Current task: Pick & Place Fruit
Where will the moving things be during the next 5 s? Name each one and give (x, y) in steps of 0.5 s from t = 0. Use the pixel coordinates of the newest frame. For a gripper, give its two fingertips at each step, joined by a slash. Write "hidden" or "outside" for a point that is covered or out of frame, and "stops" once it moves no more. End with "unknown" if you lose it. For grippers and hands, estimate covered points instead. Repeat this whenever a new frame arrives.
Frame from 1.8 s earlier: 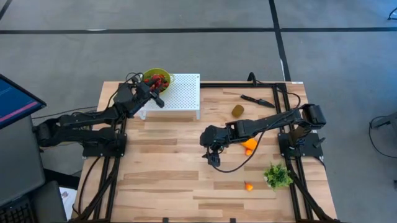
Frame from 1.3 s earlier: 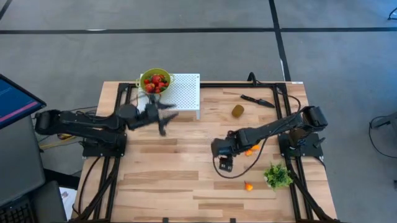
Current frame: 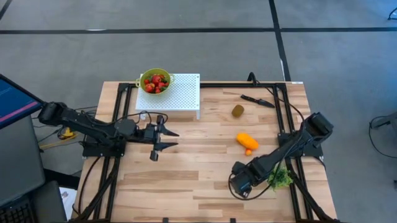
small orange pear-shaped fruit: hidden hidden hidden hidden hidden hidden (193, 149) (186, 141) (184, 134) stops
robot's left gripper: (180, 136)/(179, 143) (180, 136)/(179, 143) (180, 136)/(179, 143) (180, 136)/(179, 143) (180, 136)/(179, 144) (180, 136)/(179, 144) (180, 136)/(179, 144) (179, 135)/(179, 142) (179, 126)/(179, 133) (184, 128)/(184, 135) (184, 131)/(184, 132)
robot's right gripper: (245, 187)/(250, 177) (247, 189)/(253, 180) (248, 189)/(253, 182) (250, 189)/(252, 186) (233, 192)/(234, 189) (207, 173)/(206, 170) (191, 153)/(190, 149) (184, 145)/(184, 141) (182, 136)/(181, 132) stops

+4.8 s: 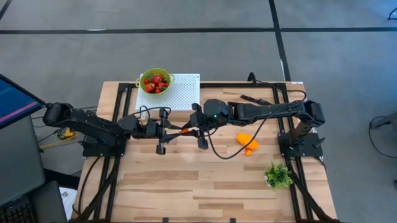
small orange pear-shaped fruit: (184, 131) (184, 131) (184, 131) (172, 97) (160, 84) (155, 85) (153, 90) stops
robot's left gripper: (184, 129)/(184, 134) (184, 131)/(184, 131) (183, 130)/(183, 130) (173, 97)/(173, 97) (158, 78)/(158, 78) (158, 79)/(160, 80) (160, 82)/(165, 85) (181, 122)/(182, 127) (184, 134)/(183, 140) stops
robot's right gripper: (182, 134)/(182, 130) (182, 135)/(182, 130) (187, 143)/(185, 129) (194, 135)/(197, 123) (194, 137)/(196, 125) (194, 137)/(196, 125) (200, 140)/(201, 128) (225, 147)/(229, 135) (244, 156)/(249, 144) (244, 158)/(250, 147) (243, 159)/(249, 148)

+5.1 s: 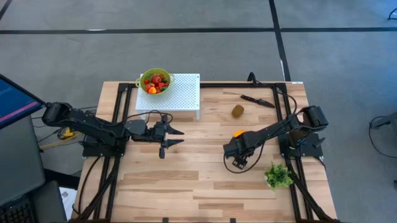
small round orange fruit: hidden hidden hidden hidden hidden (190, 165) (187, 155) (185, 146) (183, 140) (182, 135) (181, 133)
robot's right gripper: (242, 159)/(249, 149) (243, 163)/(247, 156) (245, 164)/(249, 157) (246, 162)/(247, 159) (224, 177)/(224, 173) (202, 179)/(200, 175) (187, 156)/(185, 152) (186, 149)/(185, 145) (184, 141)/(183, 137) (182, 136)/(181, 132) (182, 135)/(181, 131)

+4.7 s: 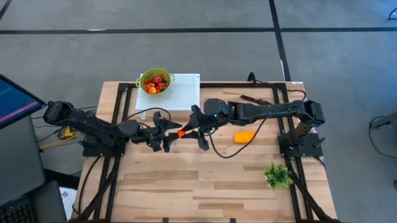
small round orange fruit: (181, 133) (181, 132) (181, 132) (181, 132) (181, 132) (171, 109) (159, 81) (158, 81) (155, 85) stops
robot's left gripper: (183, 127)/(185, 134) (183, 130)/(184, 136) (183, 128)/(185, 137) (183, 130)/(184, 135) (183, 130)/(184, 136) (172, 95)/(176, 100) (158, 79)/(163, 82) (156, 78)/(163, 82) (156, 80)/(166, 86) (177, 140)/(176, 151) (185, 156)/(183, 165)
robot's right gripper: (182, 136)/(181, 132) (182, 136)/(181, 131) (182, 135)/(181, 131) (182, 135)/(181, 130) (185, 136)/(184, 126) (204, 134)/(207, 124) (202, 134)/(205, 123) (201, 134)/(205, 123) (201, 134)/(205, 123) (204, 132)/(208, 121) (227, 135)/(231, 124)

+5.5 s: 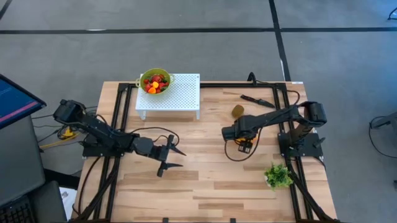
large orange mango: (244, 137) (244, 136) (237, 132) (230, 128) (225, 138) (221, 151) (215, 158) (208, 159) (201, 161) stops
robot's left gripper: (186, 156)/(183, 166) (187, 156)/(184, 166) (187, 156)/(184, 166) (187, 156)/(184, 166) (187, 152)/(185, 162) (188, 146)/(187, 156) (186, 152)/(184, 160) (193, 156)/(189, 165) (200, 157)/(196, 165) stops
robot's right gripper: (248, 140)/(251, 130) (248, 136)/(251, 126) (234, 133)/(238, 123) (230, 136)/(233, 127) (228, 139)/(231, 129) (226, 148)/(228, 142) (217, 173)/(216, 168) (212, 172)/(211, 167) (207, 170)/(205, 165) (204, 165)/(202, 160) (205, 167)/(203, 161)

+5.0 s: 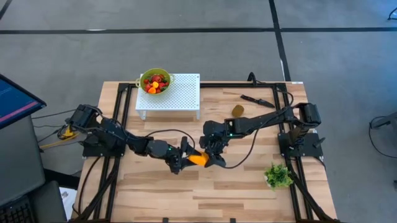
large orange mango: (198, 159) (197, 148) (188, 122) (162, 82) (152, 76) (149, 77) (148, 77) stops
robot's left gripper: (201, 156)/(198, 164) (201, 157)/(198, 164) (190, 121)/(191, 127) (158, 77)/(165, 84) (149, 72)/(157, 78) (144, 72)/(152, 77) (142, 71)/(151, 77) (145, 73)/(156, 81) (179, 120)/(181, 135) (184, 133)/(183, 148) (184, 133)/(183, 148)
robot's right gripper: (205, 167)/(203, 161) (209, 170)/(207, 163) (223, 165)/(225, 157) (219, 163)/(221, 156) (218, 163)/(219, 155) (217, 163)/(218, 155) (217, 163)/(218, 155) (218, 157)/(220, 149) (225, 126)/(229, 120) (231, 112)/(237, 109) (230, 106)/(239, 106)

